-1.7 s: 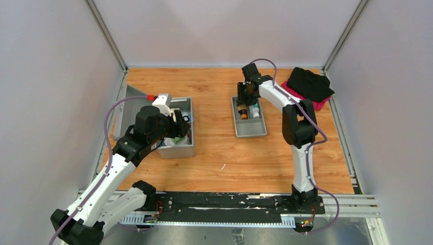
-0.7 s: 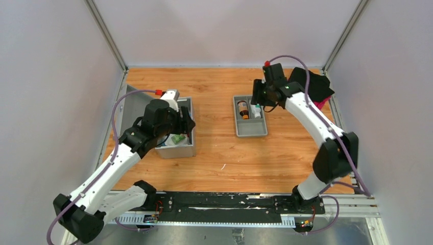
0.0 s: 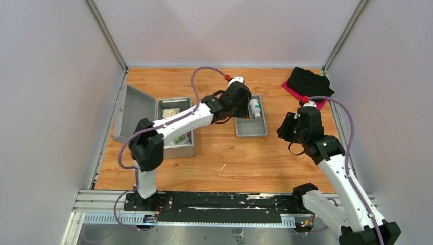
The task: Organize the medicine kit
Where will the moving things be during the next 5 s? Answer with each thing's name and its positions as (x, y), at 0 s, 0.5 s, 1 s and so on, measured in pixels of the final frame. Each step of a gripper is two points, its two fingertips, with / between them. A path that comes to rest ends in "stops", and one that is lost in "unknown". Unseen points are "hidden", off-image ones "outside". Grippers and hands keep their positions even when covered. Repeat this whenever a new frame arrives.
grey divided tray: (250, 116) (250, 116) (250, 116) (249, 116) (248, 117) (233, 126) (230, 119) (202, 112) (176, 115) (174, 120) (174, 121)
white bottle with green label: (256, 108) (256, 108) (256, 108) (256, 109) (256, 110) (243, 119) (243, 112) (213, 104) (185, 106) (181, 111) (181, 112)
robot's left gripper: (236, 111)/(246, 111) (247, 110)/(255, 111) (249, 113)/(256, 114) (248, 116)/(254, 116) (246, 116)/(248, 117) (232, 124)/(232, 124) (231, 116)/(231, 116) (204, 105)/(204, 105) (172, 117)/(173, 117) (173, 119)/(174, 119) (175, 119)/(176, 119)
robot's right gripper: (279, 130)/(285, 132) (281, 135)/(286, 136) (282, 137)/(285, 138) (283, 138)/(285, 138) (282, 139)/(284, 139) (281, 139)/(283, 139) (279, 140)/(281, 141) (277, 142)/(279, 143) (273, 142)/(274, 143) stops

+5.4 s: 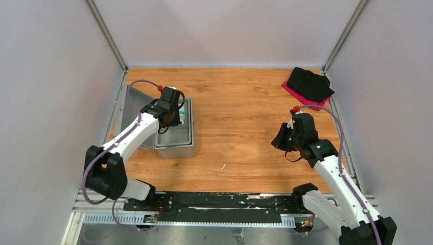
silver metal medicine case: (160, 124) (160, 124) (160, 124) (160, 124) (160, 124) (160, 124) (160, 124) (161, 123) (163, 122) (171, 121) (183, 122)
grey divided tray: (174, 122) (174, 122) (175, 122) (175, 122) (175, 122) (175, 122) (175, 122) (178, 121) (180, 121) (185, 120) (186, 120)
brown bottle with orange cap: hidden hidden hidden hidden hidden hidden (169, 116) (171, 115) (173, 115) (179, 114) (181, 114)
white bottle with green label: (182, 114) (183, 114) (183, 114) (184, 114) (184, 114) (184, 114) (184, 114) (187, 113) (190, 113) (196, 113) (196, 113)
robot's left gripper: (174, 122)/(174, 122) (175, 122)/(175, 122) (176, 122)/(176, 122) (173, 121)/(178, 120) (170, 109)/(175, 108) (144, 100)/(156, 96) (103, 104)/(124, 92) (118, 108)/(137, 97) (126, 103)/(144, 94) (141, 97)/(159, 91) (166, 97)/(184, 93)

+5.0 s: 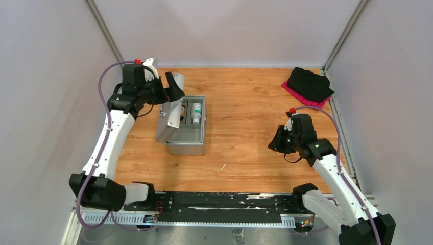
silver metal medicine case: (183, 122) (185, 122) (186, 122) (190, 123) (206, 127) (213, 130) (220, 133) stops
robot's left gripper: (167, 97)/(184, 93) (174, 98)/(190, 94) (166, 99)/(183, 92) (175, 100)/(189, 93) (204, 102)/(218, 101) (225, 102)/(237, 111) (172, 97)/(194, 99) (169, 151)/(186, 148) (176, 153)/(193, 150) (175, 146)/(193, 142) (170, 132)/(189, 128)
robot's right gripper: (269, 146)/(271, 146) (264, 145)/(270, 146) (259, 144)/(270, 146) (256, 145)/(270, 147) (256, 145)/(270, 147) (262, 142)/(277, 144) (268, 126)/(287, 131) (267, 109)/(285, 115) (253, 110)/(269, 115) (247, 115)/(261, 120) (252, 122)/(266, 127)

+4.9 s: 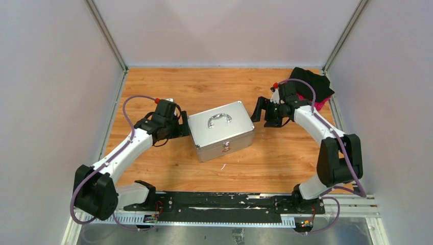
silver metal medicine case: (221, 131) (221, 131) (221, 131) (218, 128) (216, 126) (216, 125) (216, 125) (213, 126) stops
robot's left gripper: (171, 135)/(190, 132) (161, 117)/(180, 113) (189, 101)/(205, 99) (198, 112)/(212, 111) (195, 122)/(210, 123) (190, 128)/(206, 129) (189, 119)/(206, 120) (190, 121)/(207, 121) (193, 123)/(210, 124) stops
robot's right gripper: (249, 121)/(263, 126) (268, 120)/(286, 126) (251, 143)/(264, 150) (246, 133)/(259, 140) (236, 115)/(248, 121) (242, 119)/(254, 125) (242, 134)/(253, 142) (233, 137)/(244, 144) (247, 126)/(253, 137) (250, 113)/(262, 122) (244, 130)/(259, 123)

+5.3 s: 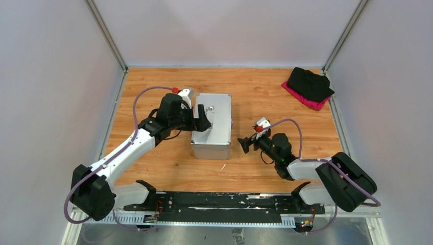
robot's right gripper: (238, 138)/(252, 126) (232, 132)/(246, 122) (231, 126)/(245, 117) (231, 126)/(245, 117) (232, 123)/(246, 115) (233, 122)/(247, 115) (235, 121)/(246, 116) (236, 119)/(247, 115) (235, 119)/(246, 115) (233, 119)/(243, 114) (233, 119)/(242, 115)

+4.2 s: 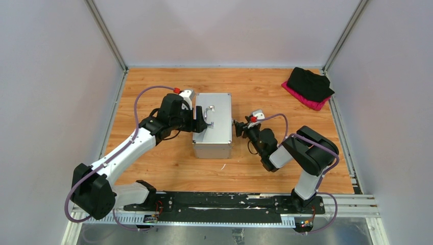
robot's left gripper: (193, 124)/(206, 126) (193, 124)/(206, 126) (193, 124)/(206, 126) (193, 124)/(207, 126) (193, 124)/(207, 126) (193, 124)/(207, 126) (193, 124)/(207, 126) (193, 124)/(207, 126) (193, 124)/(207, 126) (193, 124)/(207, 126) (181, 112)/(197, 113)
robot's right gripper: (234, 120)/(244, 116) (233, 118)/(243, 114) (233, 119)/(242, 115) (233, 119)/(242, 114) (233, 120)/(241, 116) (233, 120)/(241, 116) (235, 119)/(244, 115) (240, 117)/(248, 115) (234, 122)/(241, 119) (235, 122)/(242, 120) (262, 117)/(276, 116)

